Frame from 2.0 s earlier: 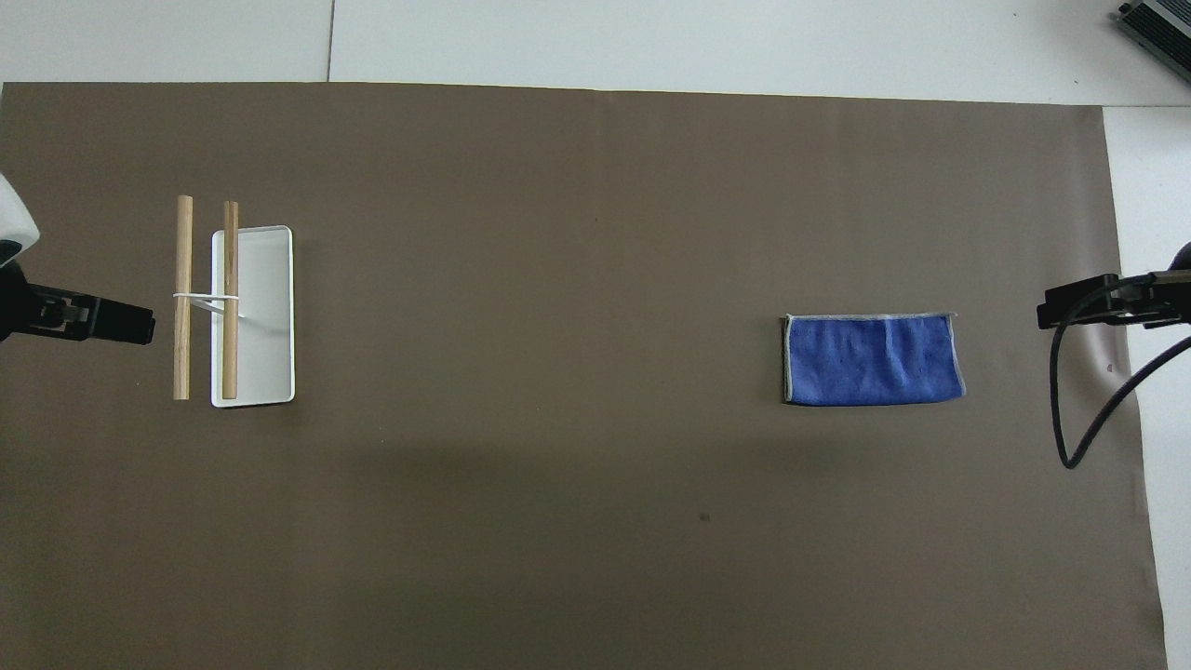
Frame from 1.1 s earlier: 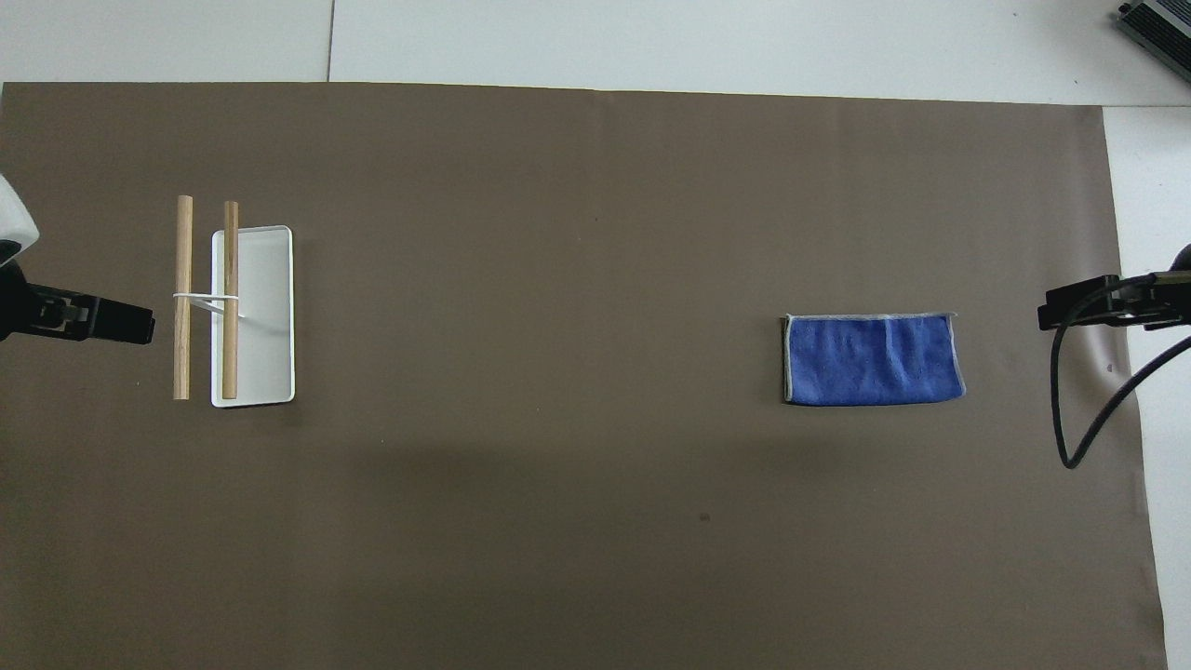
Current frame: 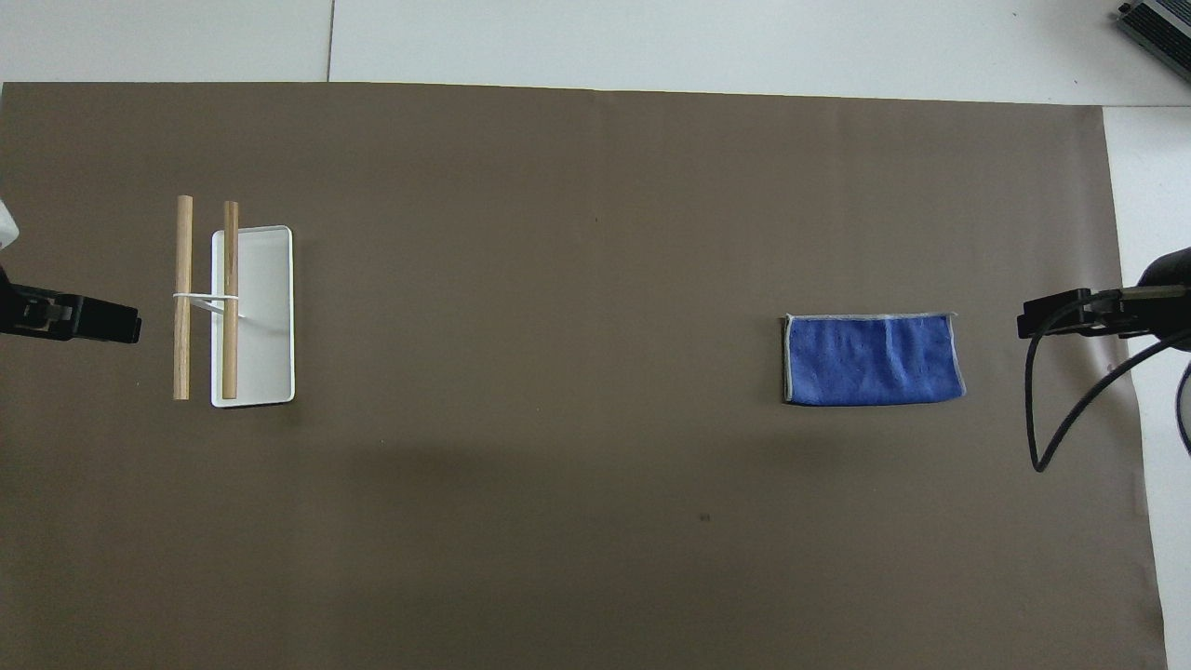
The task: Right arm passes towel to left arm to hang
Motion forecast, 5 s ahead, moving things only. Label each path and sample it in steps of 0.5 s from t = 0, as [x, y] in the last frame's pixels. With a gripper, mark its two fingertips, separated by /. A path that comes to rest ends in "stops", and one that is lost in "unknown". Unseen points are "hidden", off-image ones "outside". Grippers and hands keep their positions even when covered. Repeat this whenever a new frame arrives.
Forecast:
blue towel: [873, 359] [873, 359] [873, 359] [871, 357] [863, 345] [851, 289] [754, 238] [643, 229] [537, 238] [520, 239] [504, 242]
robot's left gripper: [129, 328]/[21, 317] [126, 328]/[18, 317] [130, 328]/[22, 317] [145, 326]/[37, 317] [151, 325]/[44, 318] [181, 314]/[79, 323] [275, 254]/[209, 315] [361, 226]/[330, 308] [455, 203]/[442, 282] [462, 172]/[458, 251] [471, 158]/[471, 218]
robot's right gripper: [1118, 326]/[1024, 326] [992, 310]/[915, 315] [927, 340]/[862, 346] [907, 353]/[859, 358] [875, 346]/[872, 347] [874, 288]/[871, 287] [782, 237]/[780, 235] [661, 219]/[660, 216] [570, 221]/[570, 218] [561, 219]/[562, 215] [529, 237]/[529, 233]

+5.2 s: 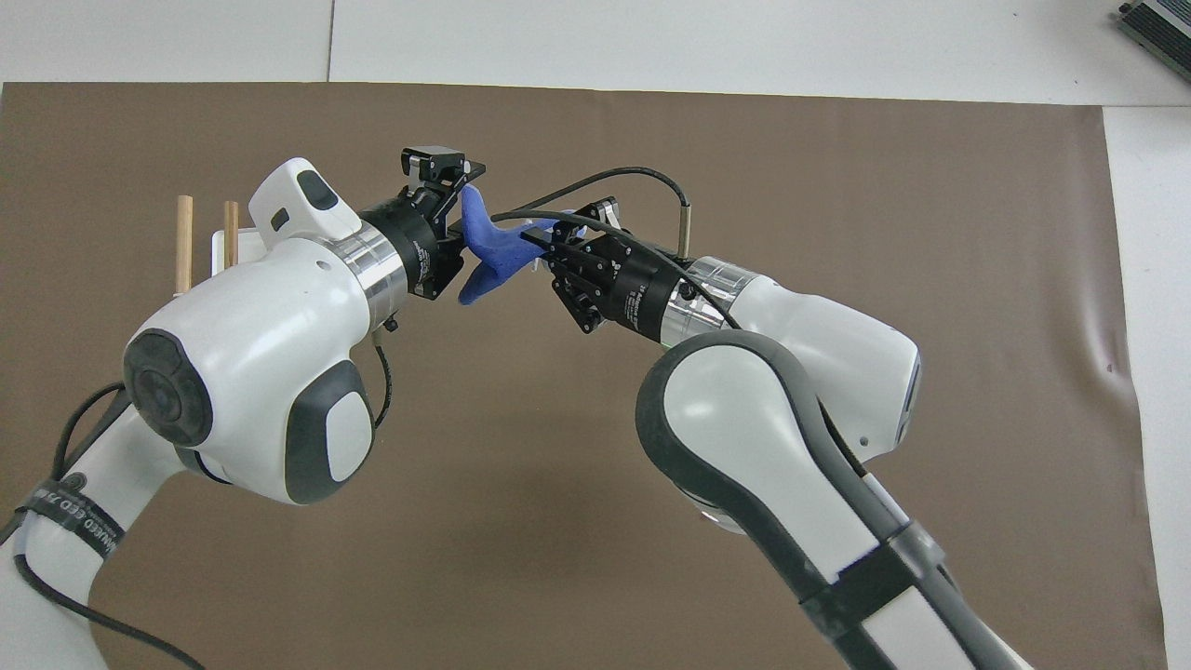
blue towel: [499, 244] [501, 247] [499, 256] [385, 238] [366, 242] [183, 261] [169, 264] [177, 263] [199, 264] [211, 271] [221, 275]
robot's left gripper: [475, 165]/[474, 214] [479, 213]/[479, 215] [432, 197]/[431, 198] [329, 172]/[329, 174] [189, 186]/[189, 188] [107, 207]/[107, 209] [65, 218]/[64, 220] [92, 203]/[91, 205] [113, 206]/[113, 207] [114, 205]/[111, 210] [94, 184]/[61, 233]
robot's right gripper: [526, 239]/[526, 236] [528, 239]/[528, 236] [578, 259]/[569, 212] [741, 231]/[695, 196] [868, 235]/[801, 230] [998, 262]/[920, 257] [1093, 307]/[1000, 294] [1118, 338]/[1022, 324] [1131, 337]/[1032, 325] stops

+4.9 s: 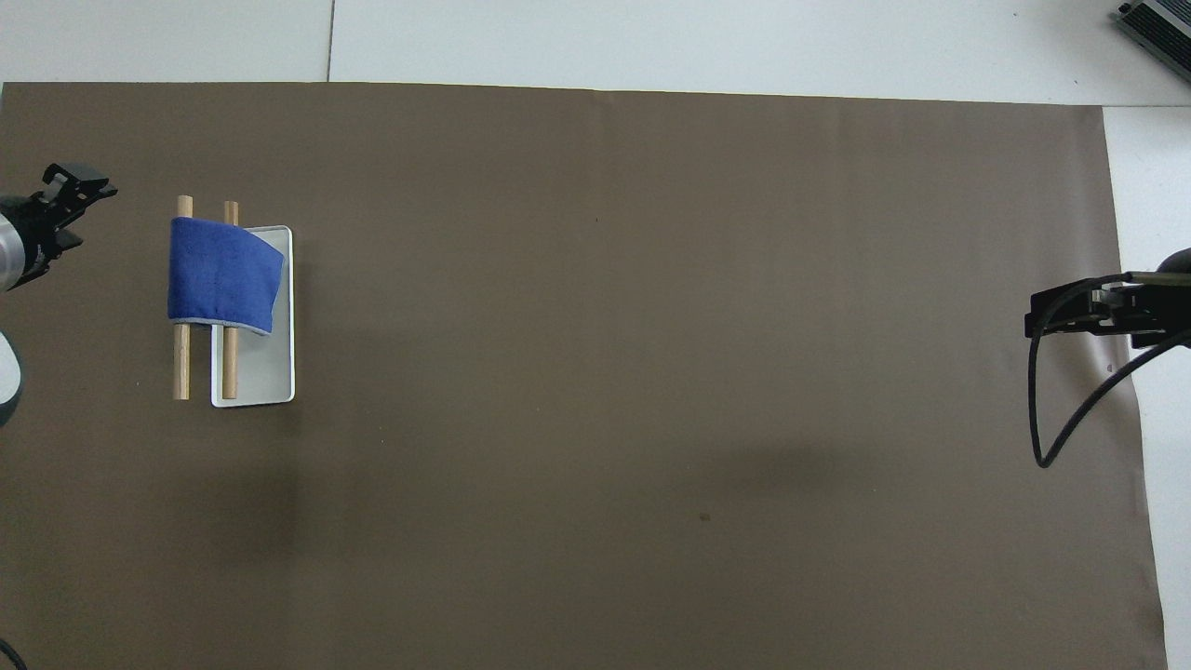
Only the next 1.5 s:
robot's left gripper: [100, 186]/[71, 230] [103, 197]/[61, 242] [50, 206]/outside [47, 247]/outside

